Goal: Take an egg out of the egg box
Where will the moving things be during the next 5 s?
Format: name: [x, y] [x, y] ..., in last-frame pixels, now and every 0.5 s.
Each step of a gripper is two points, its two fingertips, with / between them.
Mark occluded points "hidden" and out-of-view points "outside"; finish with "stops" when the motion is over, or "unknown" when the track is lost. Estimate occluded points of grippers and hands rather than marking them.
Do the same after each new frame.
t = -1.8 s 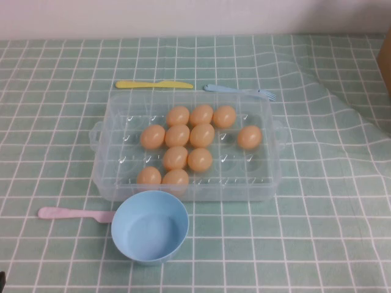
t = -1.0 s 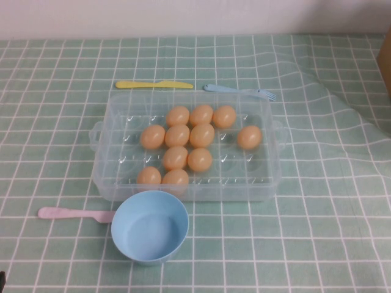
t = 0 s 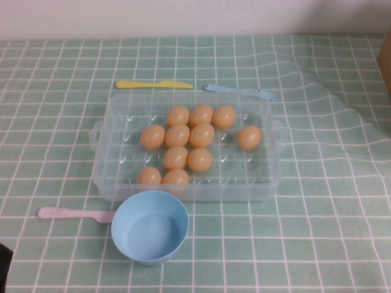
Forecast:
robot's left gripper: outside outside [36, 216]/[36, 216] [84, 141]/[84, 141] [148, 157]/[148, 157] [138, 161]/[147, 166] [135, 150]/[158, 159] [135, 162]/[157, 170] [137, 168]/[160, 176] [136, 169]/[158, 176] [134, 170]/[158, 178]

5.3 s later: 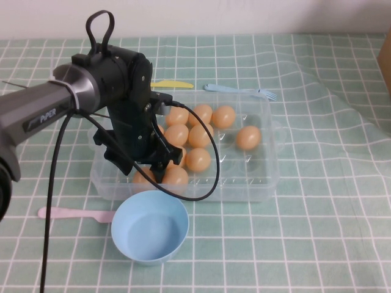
brown egg: [144, 181] [142, 180] [133, 178] [125, 183] [134, 218] [140, 226] [143, 231] [153, 239] [160, 245] stops
robot's left gripper: [132, 172]/[159, 178] [136, 177]/[156, 182] [133, 142]/[152, 148] [122, 179]/[140, 194] [138, 211]/[155, 225] [143, 215]/[158, 228] [140, 214]/[161, 232] [134, 192]/[153, 207] [105, 133]/[105, 133] [86, 180]/[86, 180] [92, 183]/[92, 184]

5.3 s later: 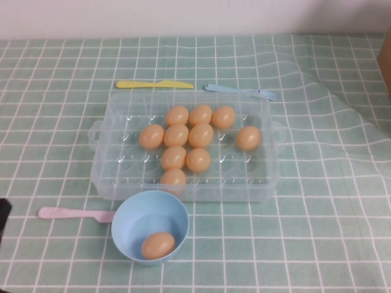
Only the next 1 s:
robot's left gripper: [6, 203]/[7, 203] outside outside

